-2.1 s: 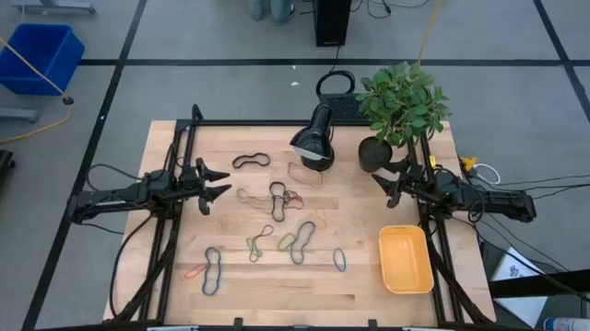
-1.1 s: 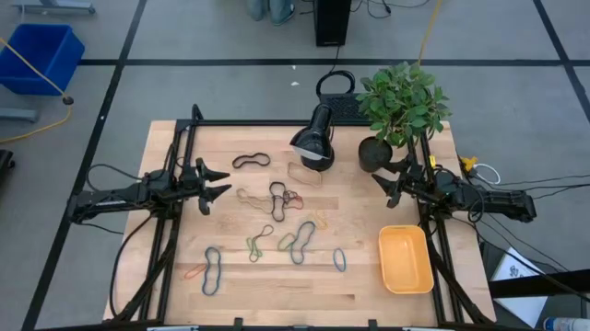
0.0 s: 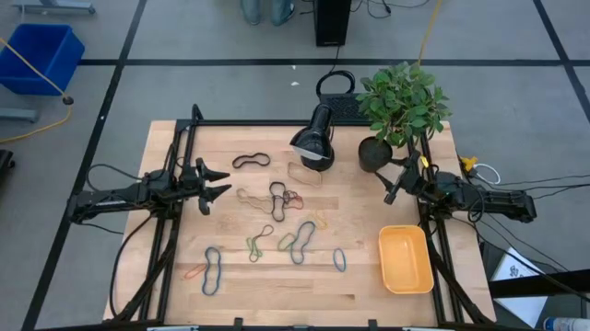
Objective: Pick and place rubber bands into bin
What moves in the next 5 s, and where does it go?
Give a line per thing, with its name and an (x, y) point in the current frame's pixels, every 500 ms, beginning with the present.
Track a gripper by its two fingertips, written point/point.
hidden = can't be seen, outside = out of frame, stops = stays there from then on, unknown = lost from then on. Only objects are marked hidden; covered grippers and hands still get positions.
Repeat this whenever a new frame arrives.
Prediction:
robot's right gripper: (370, 173)/(377, 161) (370, 173)/(377, 161) (370, 173)/(377, 161) (372, 170)/(377, 160) (374, 167)/(378, 159) (366, 170)/(371, 159) (340, 199)/(341, 184) (325, 231)/(325, 216) (336, 251)/(333, 237) (338, 253)/(336, 243) (339, 252)/(339, 249)

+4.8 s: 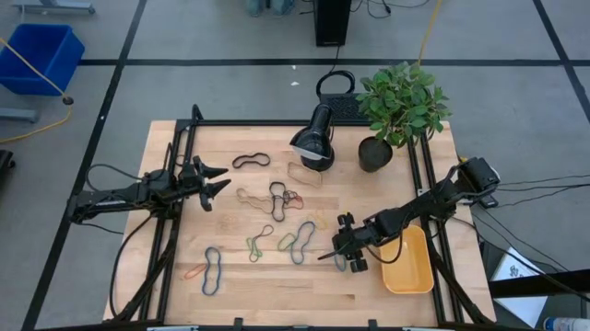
small blue rubber band: (339, 260) (339, 260) (337, 241) (389, 231) hidden hidden hidden (393, 259) stops
robot's right gripper: (339, 254)/(338, 246) (337, 251)/(337, 251) (336, 228)/(336, 228) (388, 232)/(388, 232) (400, 250)/(400, 250) (400, 248)/(400, 248) (397, 253)/(399, 248) (389, 252)/(393, 245) (355, 233)/(357, 225) (337, 205)/(338, 195) (310, 204)/(312, 192)

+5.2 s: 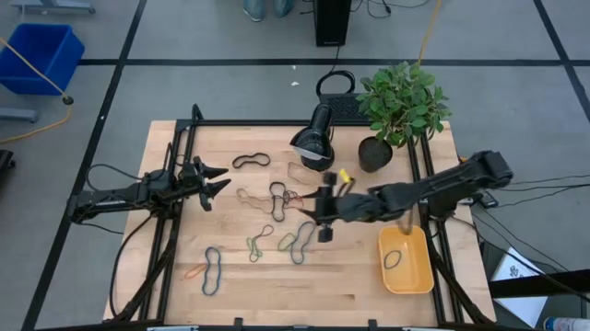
large blue rubber band: (302, 243) (302, 243) (302, 243) (302, 243) (319, 235) (335, 227) (352, 226) (374, 249) (391, 260) (393, 259) (397, 260)
robot's right gripper: (298, 210)/(300, 198) (303, 223)/(303, 214) (307, 226)/(307, 219) (307, 222)/(307, 222) (303, 218)/(303, 218) (321, 199)/(321, 199) (354, 223)/(354, 223) (391, 243)/(391, 243) (417, 258)/(417, 258) stops

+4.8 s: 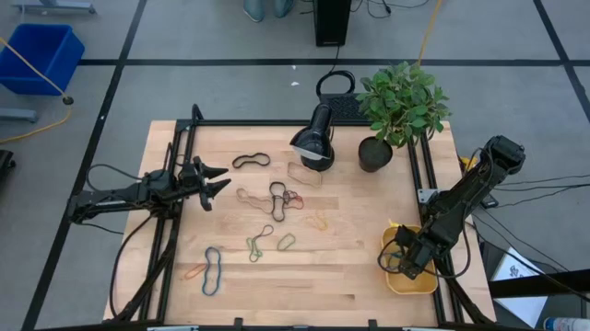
robot's right gripper: (417, 261)/(417, 261) (416, 262)/(418, 259) (406, 263)/(412, 255) (388, 257)/(393, 249) (377, 265)/(379, 255) (389, 266)/(391, 257) (399, 258)/(403, 249) (375, 240)/(379, 229) (334, 212)/(337, 201) (322, 212)/(321, 200) (321, 228)/(318, 220)

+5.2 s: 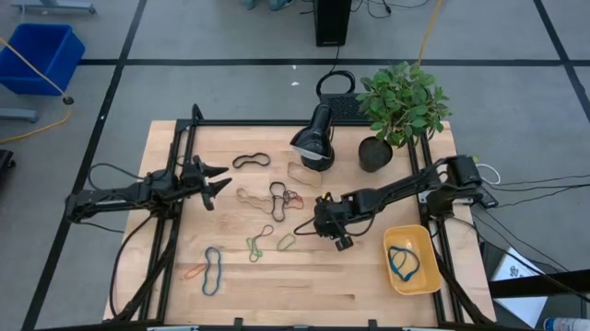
yellow rubber band: (316, 221) (316, 221) (316, 221) (318, 214) (330, 197) (350, 205) (373, 223) (399, 246) hidden hidden hidden
robot's right gripper: (323, 232)/(320, 224) (329, 230)/(327, 225) (332, 227)/(331, 227) (318, 211)/(318, 211) (332, 194)/(332, 193) (349, 205)/(349, 205) (379, 229)/(379, 229) (411, 250)/(411, 250) (410, 251)/(410, 251) (404, 255)/(404, 255) (395, 264)/(395, 264)

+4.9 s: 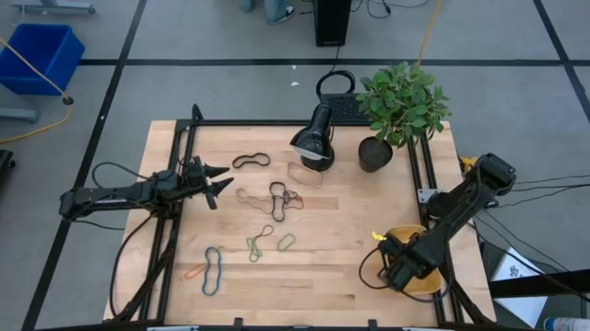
robot's left gripper: (230, 170)/(234, 179) (230, 170)/(234, 179) (230, 170)/(234, 179) (230, 168)/(233, 177) (230, 170)/(231, 179) (236, 170)/(236, 181) (259, 178)/(259, 189) (285, 211)/(286, 224) (291, 233)/(294, 244) (284, 229)/(288, 240) (282, 234)/(286, 243)
robot's right gripper: (397, 261)/(397, 261) (396, 261)/(397, 260) (395, 263)/(402, 257) (380, 239)/(386, 232) (373, 207)/(378, 197) (360, 209)/(362, 197) (364, 206)/(364, 195) (372, 211)/(371, 199) (375, 218)/(372, 207) stops

